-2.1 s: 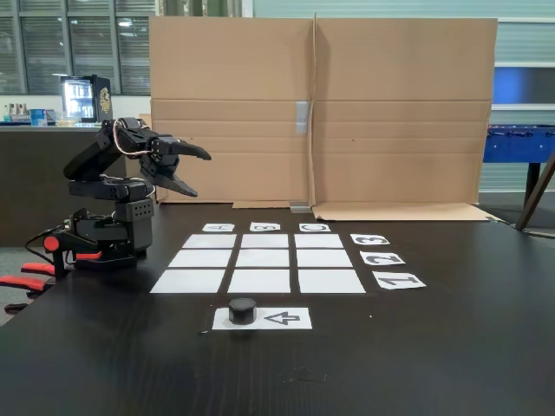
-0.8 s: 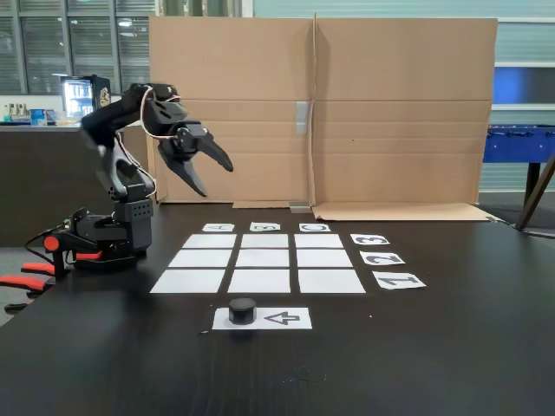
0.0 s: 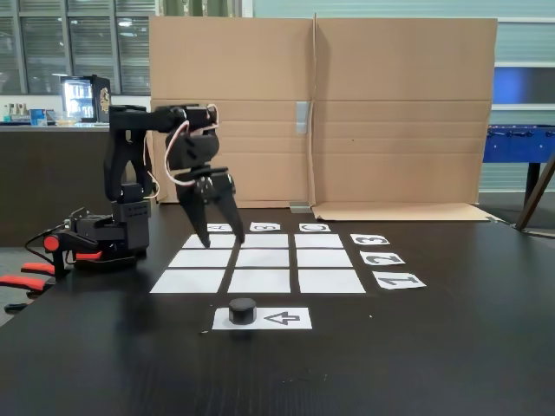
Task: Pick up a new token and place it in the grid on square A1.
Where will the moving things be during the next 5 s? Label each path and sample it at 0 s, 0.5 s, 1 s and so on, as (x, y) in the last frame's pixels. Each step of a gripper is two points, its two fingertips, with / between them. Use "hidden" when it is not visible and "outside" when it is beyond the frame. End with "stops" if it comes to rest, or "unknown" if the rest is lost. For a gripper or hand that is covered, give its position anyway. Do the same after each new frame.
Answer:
black cylindrical token: (243, 311) (243, 311) (243, 311) (243, 311) (243, 311) (242, 311) (239, 310) (236, 309) (233, 302) (231, 278) (228, 244)
black robot gripper: (207, 247)/(242, 243) (203, 269)/(239, 271) (210, 280)/(250, 283) (221, 290)/(261, 292) (226, 302)/(266, 304) (225, 307)/(265, 311) (225, 307)/(257, 312) (225, 307)/(249, 314) (223, 300)/(246, 307) (220, 276)/(244, 282) (219, 244)/(241, 247)

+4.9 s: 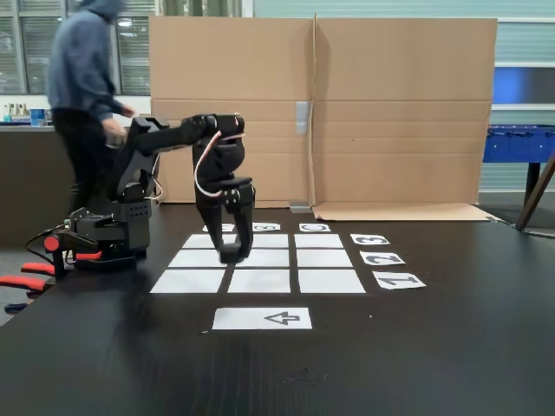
black cylindrical token: (231, 253) (213, 222) (193, 226) (182, 252) (182, 260) (183, 267) (183, 275) stops
black robot gripper: (221, 252)/(244, 257) (204, 224)/(226, 223) (185, 231)/(206, 227) (173, 257)/(194, 253) (174, 263)/(195, 261) (174, 269)/(195, 269) (174, 276)/(196, 277) (175, 254)/(205, 250) (176, 232)/(215, 222) (195, 200)/(232, 180) (228, 166)/(256, 135)

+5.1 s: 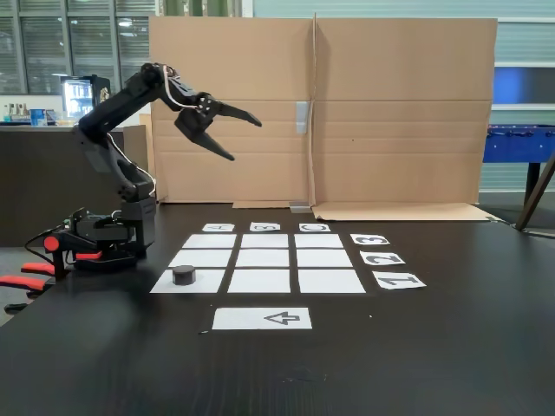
black robot gripper: (234, 159)/(261, 126) (222, 170)/(248, 140) (211, 176)/(230, 145) (209, 181)/(228, 151) (207, 187)/(225, 157) (206, 192)/(223, 164) stops

